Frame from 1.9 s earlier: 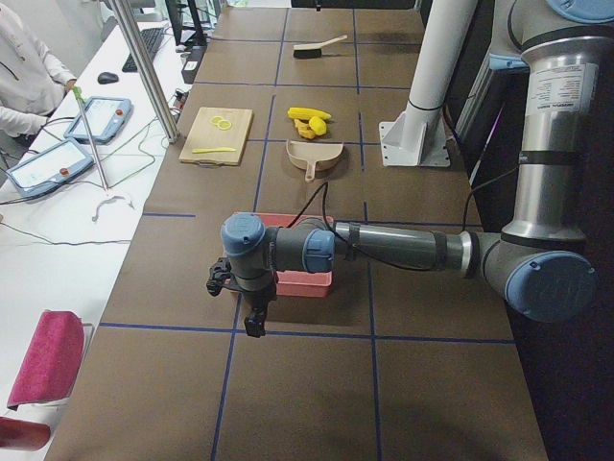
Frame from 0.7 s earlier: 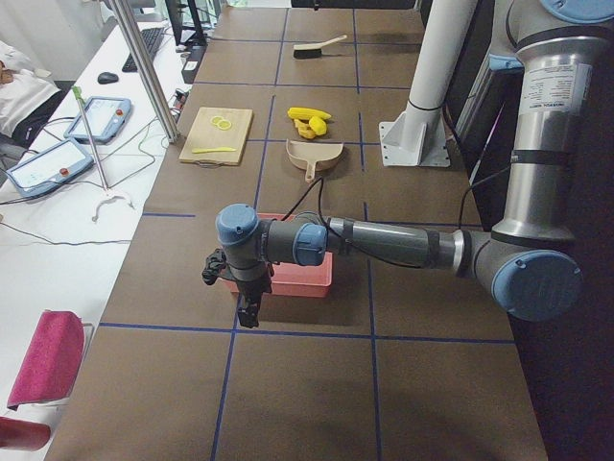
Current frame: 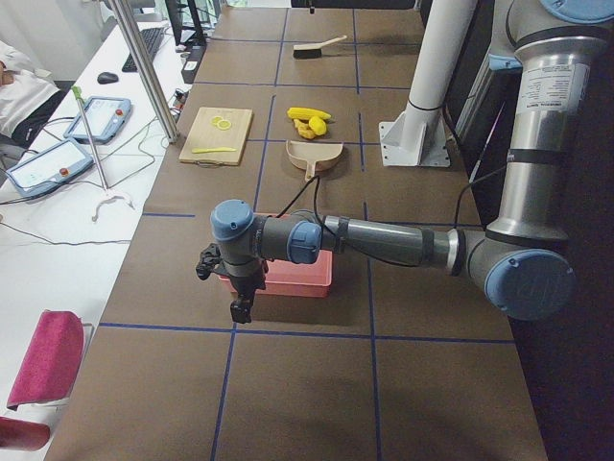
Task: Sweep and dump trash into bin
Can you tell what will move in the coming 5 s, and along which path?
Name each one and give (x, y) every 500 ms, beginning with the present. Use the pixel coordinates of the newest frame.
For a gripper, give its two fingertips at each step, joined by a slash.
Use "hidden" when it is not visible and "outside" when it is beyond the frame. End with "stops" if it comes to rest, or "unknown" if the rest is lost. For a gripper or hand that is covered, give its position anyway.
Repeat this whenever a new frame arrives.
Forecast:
robot's left gripper: (249, 321)/(262, 291) (247, 317)/(261, 288) (245, 314)/(260, 285) (244, 312)/(259, 283) (242, 311)/(257, 282) (234, 299)/(252, 271) (226, 248)/(250, 228) (235, 185)/(261, 175) (267, 152)/(291, 146) (287, 152)/(311, 149) (299, 158)/(322, 158)
robot's right gripper: (313, 19)/(308, 13) (314, 25)/(311, 19) (324, 43)/(322, 36) (330, 55)/(328, 47) (329, 55)/(328, 53) (327, 56)/(326, 54) (322, 58)/(322, 56) stops

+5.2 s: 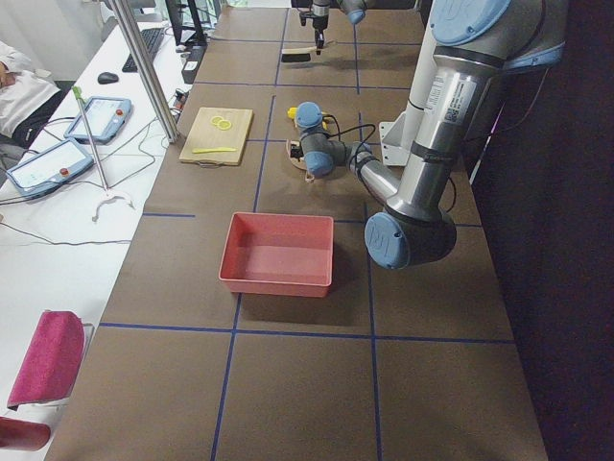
hand brush with black bristles: (302, 52) (302, 52) (302, 52) (302, 52) (302, 52) (302, 52) (302, 51) (305, 57) (310, 69) (316, 84) (319, 98)
beige dustpan: (314, 156) (314, 156) (314, 156) (311, 155) (304, 155) stops
robot's left gripper: (300, 160)/(323, 160) (307, 169)/(330, 168) (308, 171)/(331, 170) (311, 171)/(327, 170) (304, 168)/(312, 168) (296, 169)/(304, 169) (294, 163)/(303, 163) stops
robot's right gripper: (318, 59)/(318, 57) (318, 59)/(318, 57) (318, 59)/(318, 57) (319, 59)/(318, 57) (318, 59)/(318, 57) (318, 59)/(318, 57) (318, 59)/(317, 57) (322, 63)/(321, 61) (327, 75)/(327, 73) (334, 91)/(334, 89) (336, 107)/(336, 104)

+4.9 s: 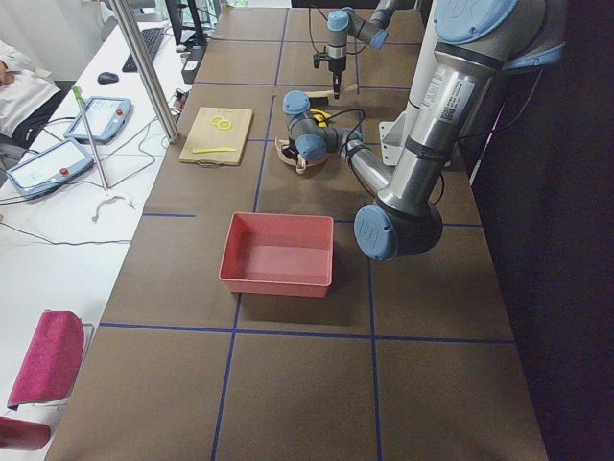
hand brush with black bristles: (319, 96) (319, 102) (318, 108) (318, 114) (318, 122) (318, 128) hidden hidden hidden hidden hidden
yellow toy corn cob: (309, 113) (308, 116) (308, 119) (307, 123) (305, 129) (303, 136) (303, 139) stops
robot's right gripper: (336, 103)/(336, 100) (334, 114)/(334, 111) (334, 116)/(334, 114) (333, 121)/(333, 119) (333, 126)/(333, 124) (334, 134)/(334, 131) (333, 138)/(333, 135) (333, 142)/(333, 140) stops

